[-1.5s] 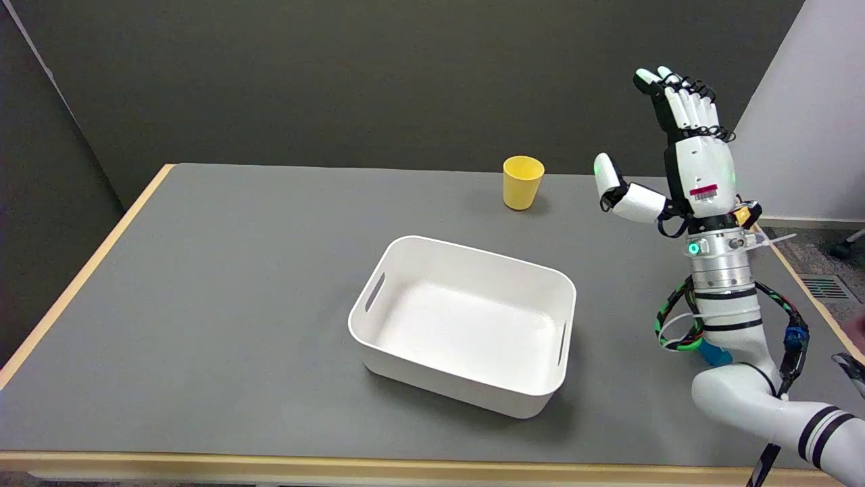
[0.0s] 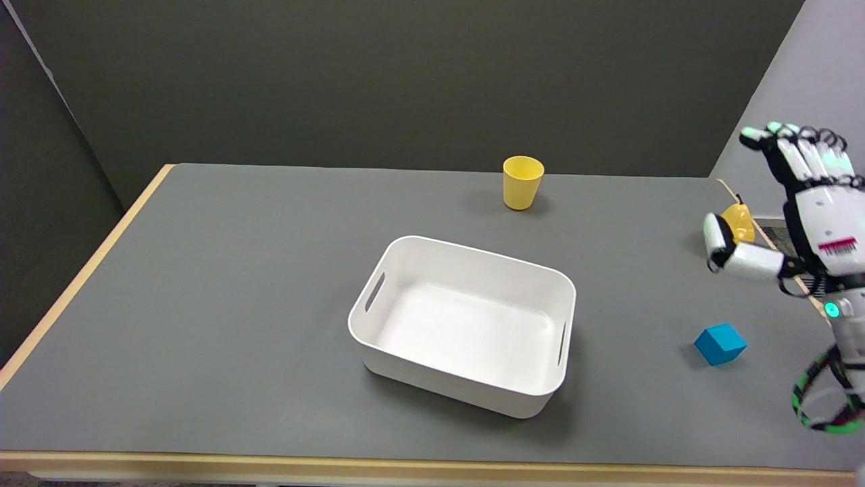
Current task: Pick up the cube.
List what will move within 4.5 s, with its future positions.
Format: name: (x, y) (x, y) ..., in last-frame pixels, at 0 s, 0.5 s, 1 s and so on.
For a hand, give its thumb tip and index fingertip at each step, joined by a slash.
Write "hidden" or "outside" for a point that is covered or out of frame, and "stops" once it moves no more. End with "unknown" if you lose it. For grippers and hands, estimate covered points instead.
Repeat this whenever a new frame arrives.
blue cube: (720, 344) (720, 344) (720, 344) (720, 344) (720, 344) (720, 344) (720, 344) (720, 341) (719, 333) (716, 326)
white five-fingered robot hand: (711, 216)/(743, 134) (713, 265)/(745, 187) (715, 314)/(747, 239) (718, 363)/(749, 292) (710, 362)/(740, 295) (702, 360)/(732, 296) (698, 358)/(725, 295) (700, 354)/(720, 297) (704, 346)/(714, 294) (707, 342)/(711, 287)

